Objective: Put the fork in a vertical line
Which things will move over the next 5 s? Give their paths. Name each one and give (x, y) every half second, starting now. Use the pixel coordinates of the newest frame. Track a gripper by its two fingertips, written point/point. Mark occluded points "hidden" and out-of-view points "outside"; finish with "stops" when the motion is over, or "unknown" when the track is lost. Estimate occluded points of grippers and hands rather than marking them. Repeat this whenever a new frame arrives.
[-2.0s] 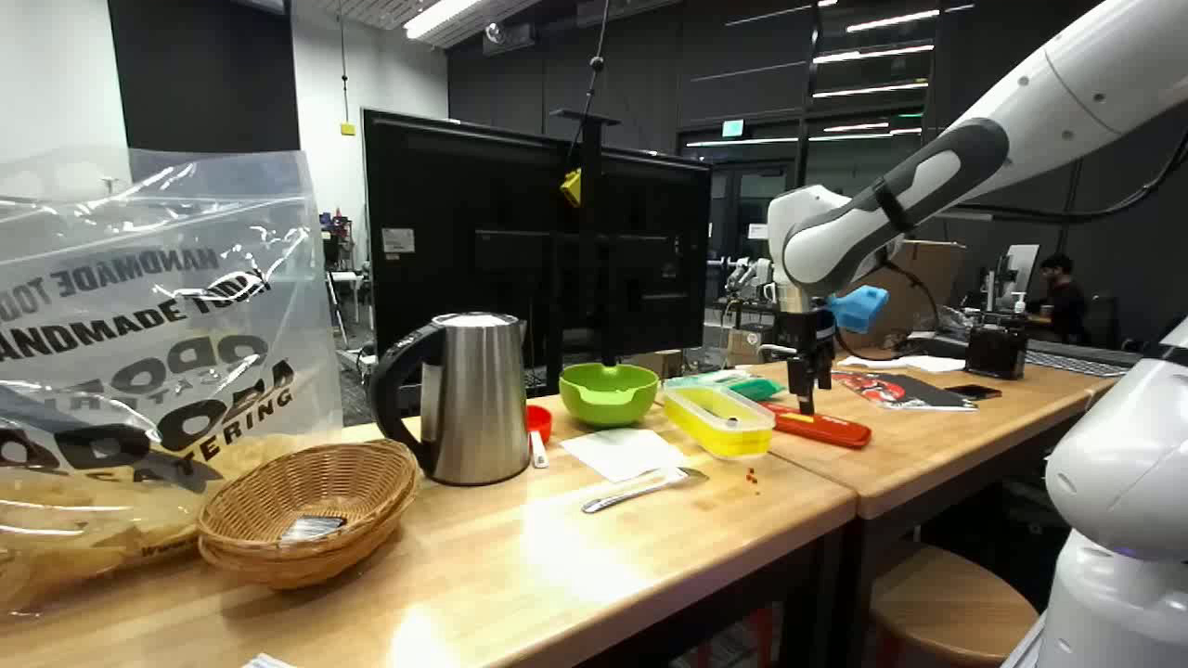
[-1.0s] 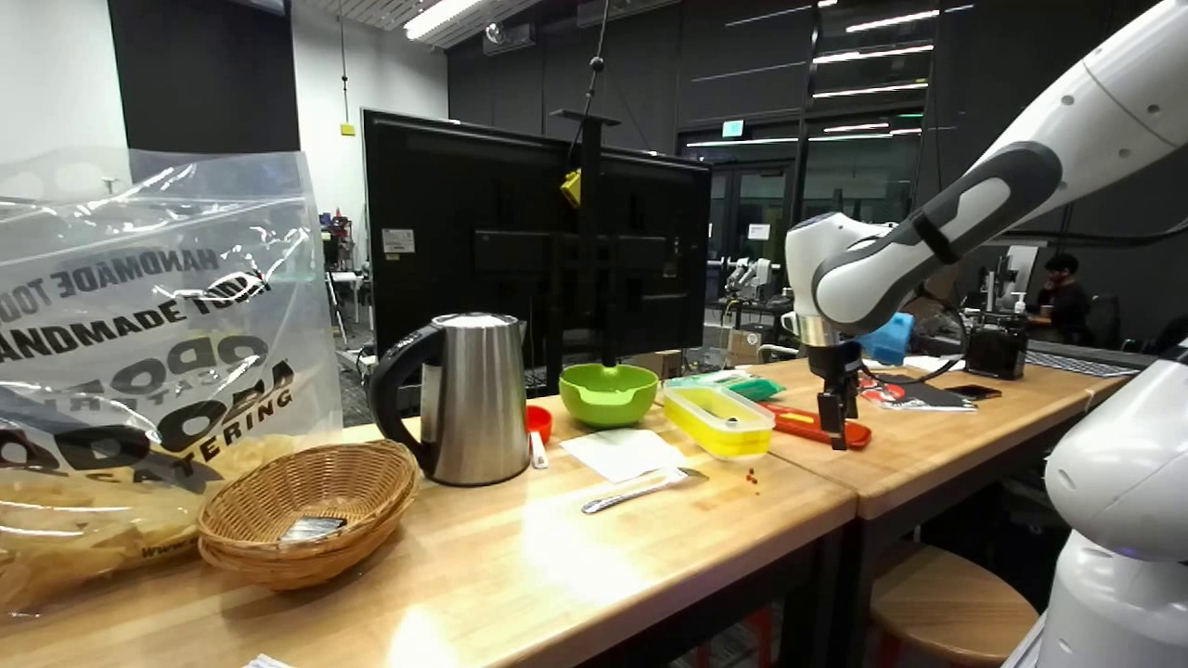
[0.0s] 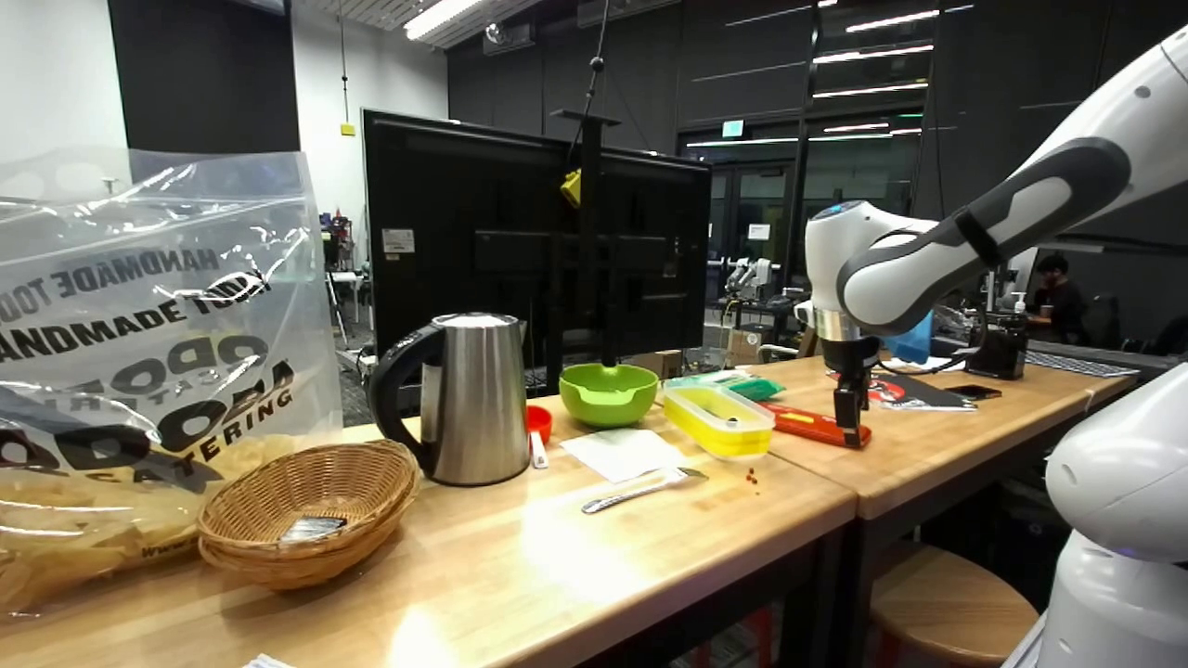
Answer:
gripper: (861, 409)/(853, 440) (860, 408)/(853, 440) (824, 388)/(830, 423) (771, 385)/(790, 419) (742, 410)/(779, 440) (740, 435)/(792, 459) (737, 422)/(790, 446) (728, 401)/(780, 425) (710, 395)/(762, 421) (702, 414)/(752, 442) (686, 444)/(736, 474)

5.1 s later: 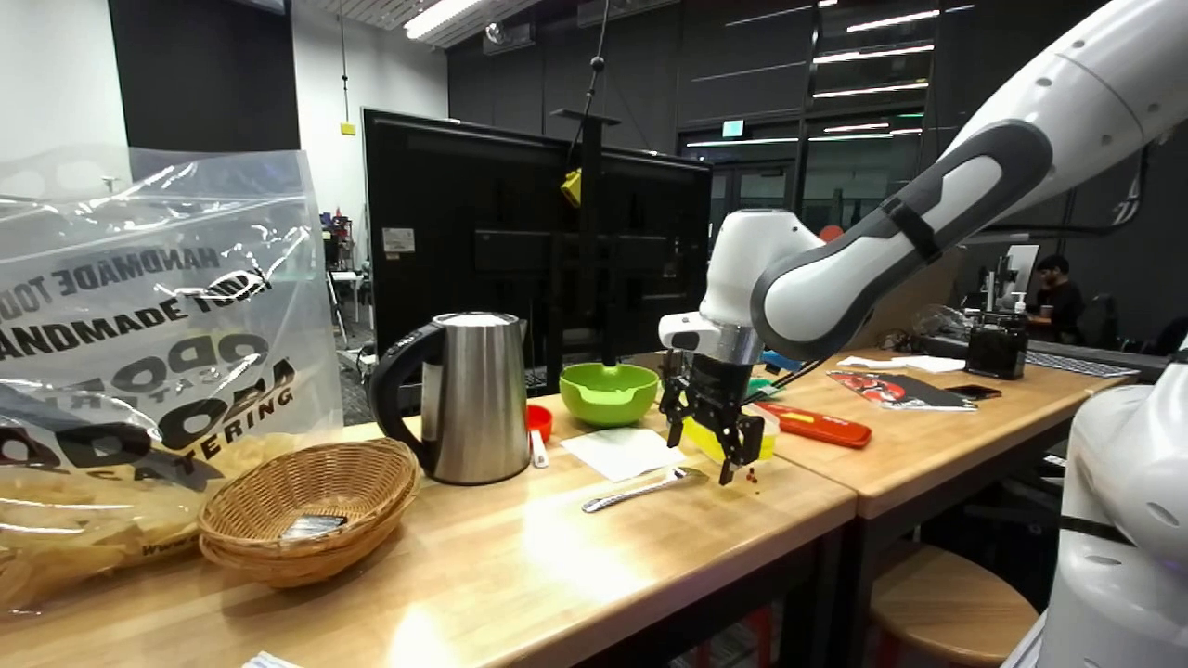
silver fork: (642, 488) (639, 488) (637, 488) (637, 488) (637, 488) (640, 488) (644, 487) (650, 484) (657, 473) (659, 461) (661, 453)
gripper: (673, 447)/(721, 479) (615, 453)/(649, 490) (623, 445)/(645, 481) (636, 452)/(655, 487) (652, 461)/(674, 493) (666, 468)/(684, 493) (674, 477)/(680, 486) (676, 476)/(682, 485) (687, 467)/(691, 476) (687, 459)/(685, 467) (687, 459)/(680, 466)

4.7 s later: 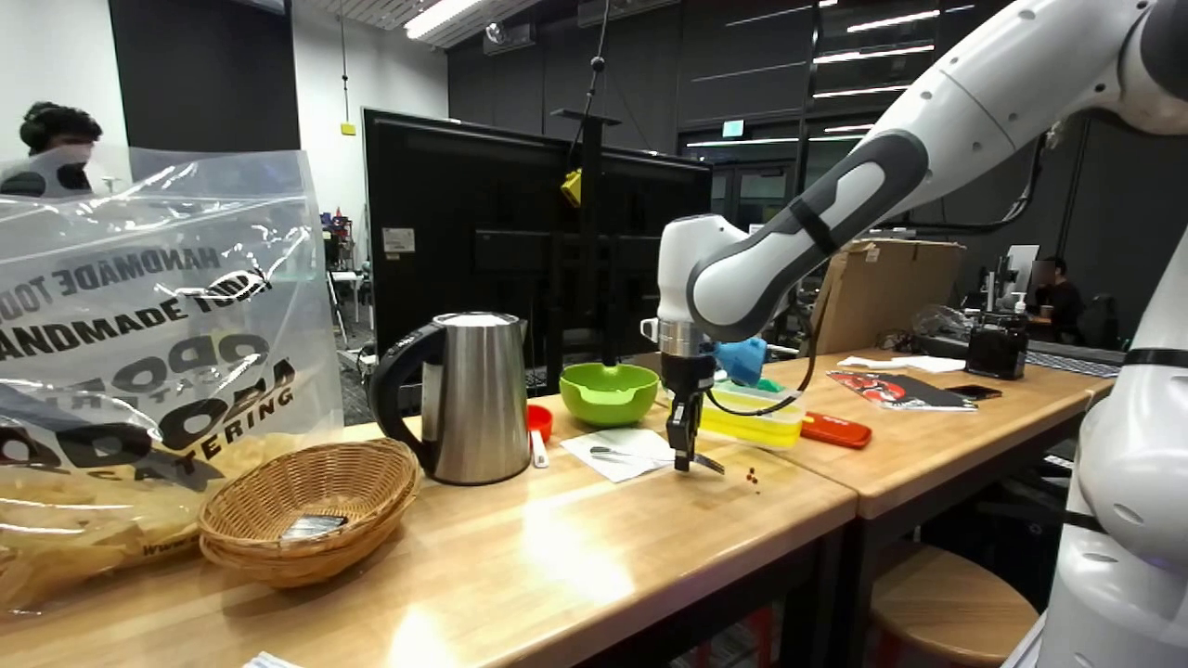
silver fork: (657, 458) (663, 451) (676, 447) (689, 447) stops
gripper: (686, 459)/(682, 467) (689, 457)/(680, 463) (699, 453)/(689, 458) (709, 450)/(698, 454) (715, 450)/(704, 454) (723, 446)/(702, 455) (735, 435)/(696, 451) (746, 430)/(710, 453) (745, 426)/(719, 459) (736, 397)/(710, 433) (738, 394)/(710, 430)

